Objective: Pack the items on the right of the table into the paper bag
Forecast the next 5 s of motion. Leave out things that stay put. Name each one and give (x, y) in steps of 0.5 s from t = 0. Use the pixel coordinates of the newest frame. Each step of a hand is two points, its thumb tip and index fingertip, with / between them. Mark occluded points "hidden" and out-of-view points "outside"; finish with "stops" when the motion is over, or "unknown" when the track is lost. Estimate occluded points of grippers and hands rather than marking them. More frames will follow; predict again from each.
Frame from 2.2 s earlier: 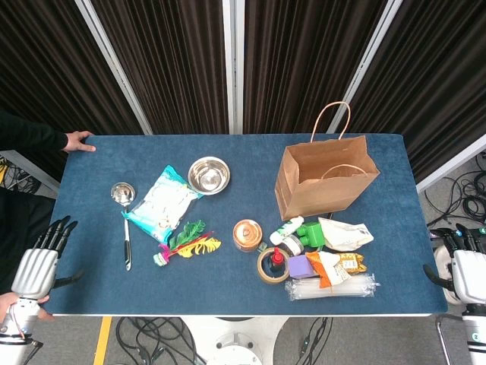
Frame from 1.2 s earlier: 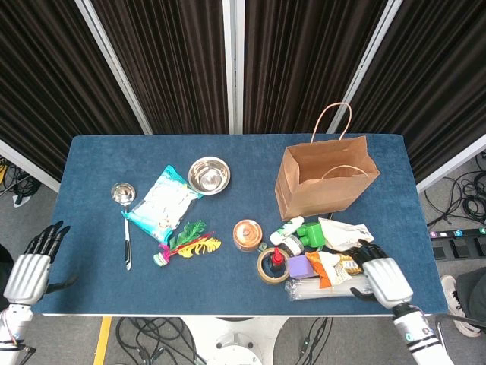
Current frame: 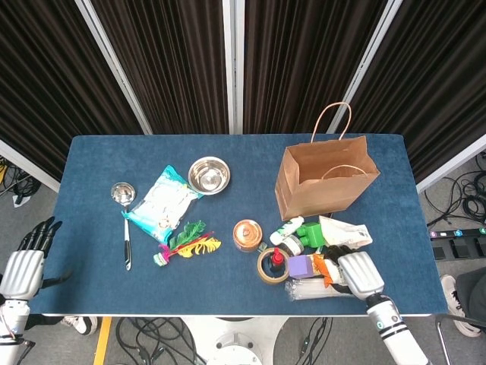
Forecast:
orange and white snack packet: (333, 269) (334, 254) (345, 181) (346, 135) (336, 140) hidden hidden hidden hidden hidden hidden
left robot hand: (71, 272)/(62, 221) (73, 271)/(63, 221) (73, 270)/(63, 219) (72, 269)/(63, 218) (73, 268)/(64, 217) (76, 267)/(67, 216) (79, 266)/(70, 215) (82, 269)/(75, 218) (83, 272)/(76, 221) (78, 273)/(72, 223) (74, 274)/(69, 224)
right robot hand: (332, 284)/(323, 255) (333, 271)/(325, 243) (342, 202)/(339, 168) (343, 155)/(344, 118) (335, 158)/(334, 121) (328, 157)/(329, 116) (322, 184)/(320, 142) (346, 245)/(338, 207) (368, 260)/(366, 220) (360, 254)/(355, 216) (356, 251)/(349, 224)

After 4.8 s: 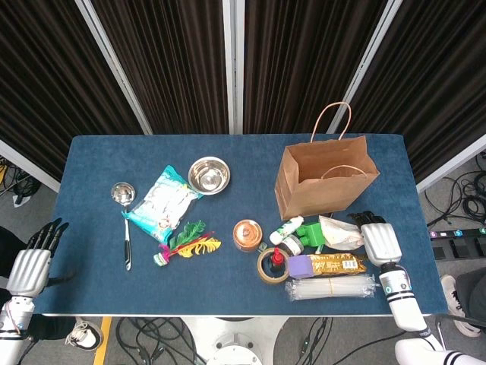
white pouch: (343, 233) (344, 234) (349, 231) (332, 222) (325, 176) (333, 142) (325, 158) (317, 181) stops
right robot hand: (357, 252)/(348, 215) (355, 250)/(350, 237) (355, 251)/(358, 239) (345, 246)/(342, 232) (341, 202)/(336, 188) (348, 164)/(348, 144) (345, 167)/(348, 135) (336, 163)/(337, 121) (327, 184)/(325, 141) (328, 258)/(317, 220) (317, 278)/(307, 241)

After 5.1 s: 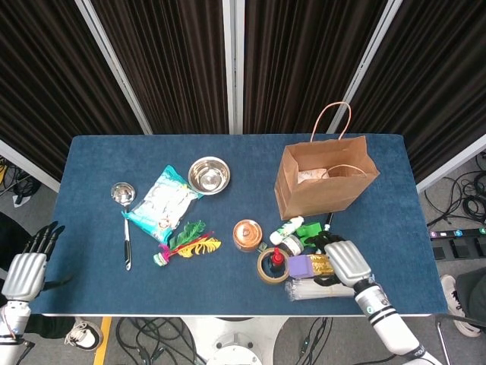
purple block: (301, 267) (301, 267) (301, 266) (301, 255) (295, 216) (305, 164) (334, 154) (336, 178) stops
right robot hand: (314, 279)/(305, 242) (305, 279)/(295, 244) (298, 280)/(290, 252) (297, 264)/(295, 248) (293, 230)/(289, 212) (300, 178)/(299, 160) (330, 158)/(331, 132) (320, 167)/(320, 129) (309, 222)/(300, 187) (332, 283)/(317, 252) (345, 302)/(330, 275)

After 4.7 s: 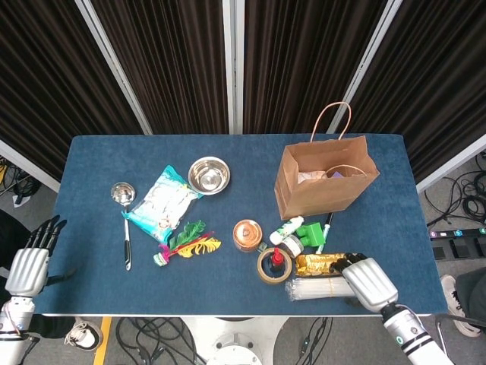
pack of clear straws: (332, 287) (332, 287) (332, 287) (331, 287) (330, 286) (326, 262) (317, 190) (323, 147) (336, 141) (325, 142) (319, 146)
right robot hand: (345, 300)/(330, 269) (345, 304)/(330, 279) (343, 302)/(331, 278) (341, 299)/(329, 276) (340, 295)/(330, 273) (339, 271)/(333, 248) (332, 202)/(330, 176) (335, 161)/(339, 134) (343, 156)/(352, 131) (328, 156)/(336, 132) (322, 160)/(328, 137)
person's left hand: outside outside outside outside outside outside outside outside (9, 219)/(5, 206) (10, 236)/(6, 224) (7, 252)/(3, 242)

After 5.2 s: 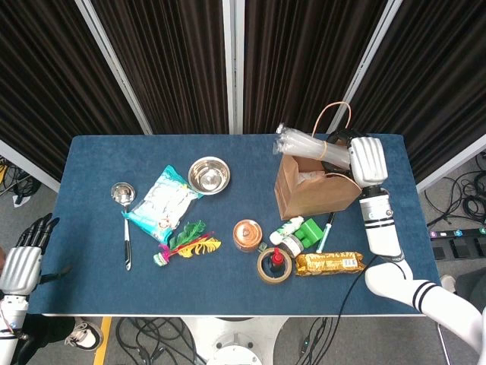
pack of clear straws: (320, 150) (311, 163) stops
gold biscuit packet: (330, 263) (330, 263) (330, 263) (330, 263) (330, 263) (330, 263) (330, 263) (331, 265) (327, 262) (318, 249) (293, 192)
right robot hand: (323, 163)/(327, 140) (316, 167)/(323, 118) (290, 210)/(283, 161) (314, 255)/(301, 229) (334, 278)/(320, 250) (329, 277)/(314, 248) (328, 277)/(317, 248) (328, 277)/(317, 251) (324, 273)/(314, 248) (315, 261)/(307, 236) (291, 209)/(282, 179)

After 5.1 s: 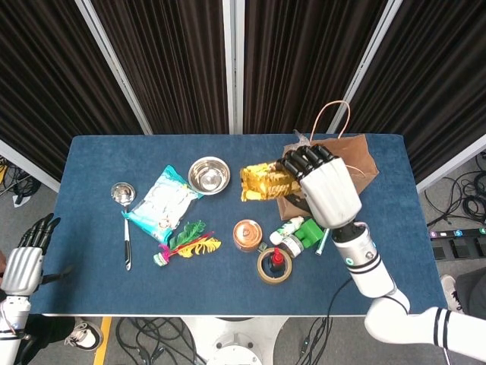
gold biscuit packet: (287, 179) (327, 134) (339, 136) (324, 166) (323, 185) hidden (311, 181) stops
right robot hand: (286, 196)/(276, 165) (320, 152)/(323, 118) (332, 150)/(348, 121) (326, 153)/(336, 115) (290, 180)/(290, 140) (272, 228)/(258, 196) (299, 244)/(282, 223) (301, 249)/(286, 233) (300, 253)/(281, 235) (296, 253)/(280, 236) (295, 252)/(279, 236)

